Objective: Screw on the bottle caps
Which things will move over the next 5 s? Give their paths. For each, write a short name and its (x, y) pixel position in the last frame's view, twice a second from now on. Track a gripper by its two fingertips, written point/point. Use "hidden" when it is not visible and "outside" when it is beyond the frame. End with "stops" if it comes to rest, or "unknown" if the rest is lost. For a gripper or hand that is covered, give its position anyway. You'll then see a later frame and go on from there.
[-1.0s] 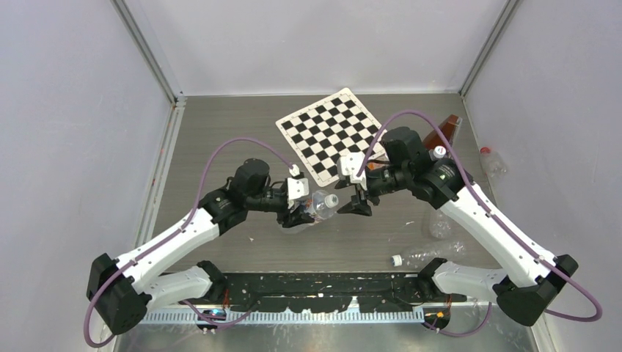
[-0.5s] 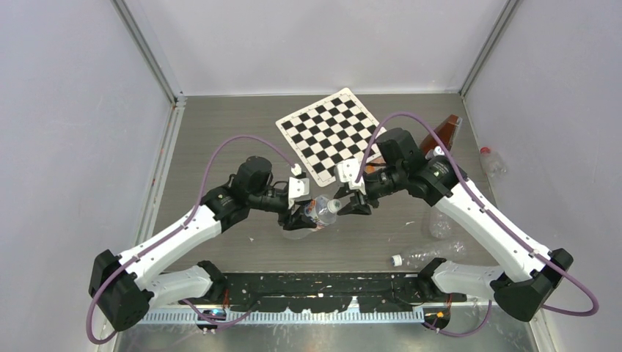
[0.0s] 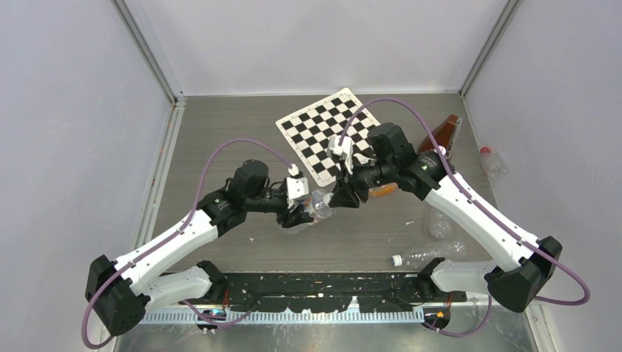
small clear water bottle with white cap: (309, 211) (310, 201) (308, 198) (314, 210) (318, 207) (322, 204) (321, 196) (322, 195) (335, 195) (345, 194) (350, 191)
robot's left gripper: (312, 202)/(314, 219) (305, 188)/(312, 204) (303, 192)/(309, 208) (315, 206)/(317, 223) (315, 208)/(318, 224) (316, 195)/(323, 210) (318, 187)/(329, 201) (319, 186)/(336, 203) (277, 179)/(305, 198) (245, 177)/(276, 190) (238, 171)/(269, 186)
robot's right gripper: (329, 204)/(331, 195) (326, 190)/(333, 191) (338, 205)/(340, 184) (337, 211)/(334, 195) (334, 207)/(334, 200) (338, 192)/(342, 192) (328, 179)/(343, 175) (332, 182)/(339, 179) (348, 184)/(356, 179) (343, 182)/(355, 177) (336, 179)/(361, 167)

